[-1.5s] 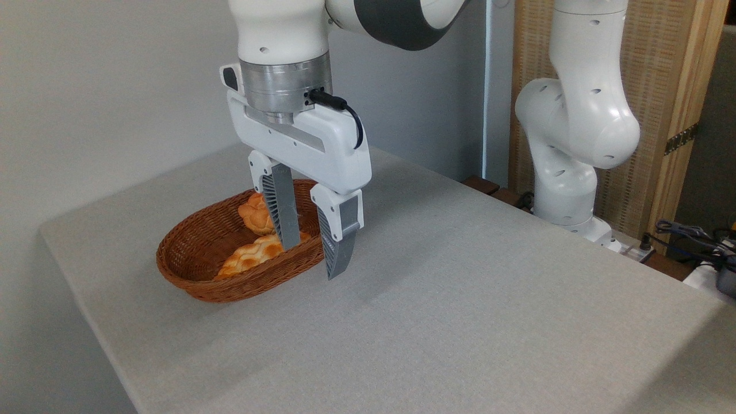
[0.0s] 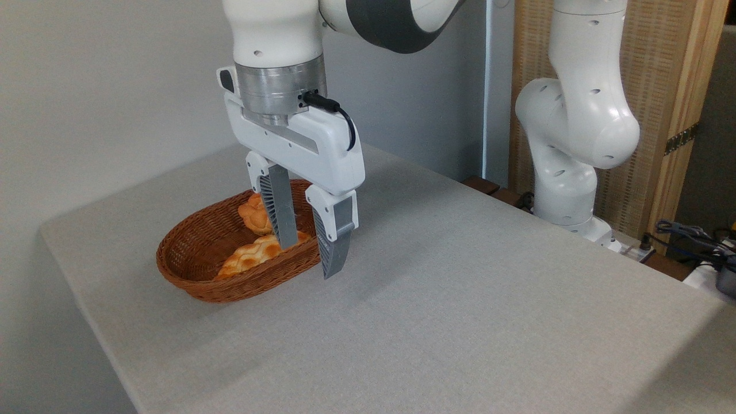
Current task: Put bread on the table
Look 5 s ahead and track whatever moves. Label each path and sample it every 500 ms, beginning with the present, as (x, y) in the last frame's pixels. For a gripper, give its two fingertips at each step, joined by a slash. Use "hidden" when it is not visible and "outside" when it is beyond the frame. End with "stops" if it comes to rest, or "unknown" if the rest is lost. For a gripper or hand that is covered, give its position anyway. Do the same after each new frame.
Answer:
gripper: (289, 247)/(331, 276) (279, 244)/(325, 270) (271, 240)/(319, 262) (262, 227)/(309, 249) (251, 210)/(295, 233) (243, 204)/(288, 219) (236, 210)/(284, 213) (234, 216)/(283, 214) (239, 221)/(287, 219) stops

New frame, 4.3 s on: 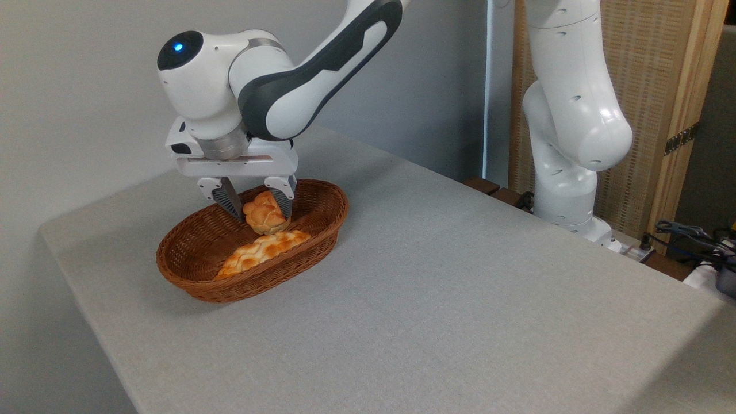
round bread roll: (267, 213) (267, 213) (268, 214) (265, 213) (263, 212) (292, 251) (324, 291) (333, 303) (336, 308) (334, 312) (332, 317)
gripper: (241, 222)/(287, 220) (243, 223)/(287, 221) (246, 220)/(282, 219) (242, 214)/(280, 218) (239, 209)/(278, 217) (267, 245)/(306, 259) (299, 284)/(336, 300) (306, 295)/(347, 313) (308, 300)/(354, 319) (294, 297)/(340, 320) (279, 294)/(326, 321)

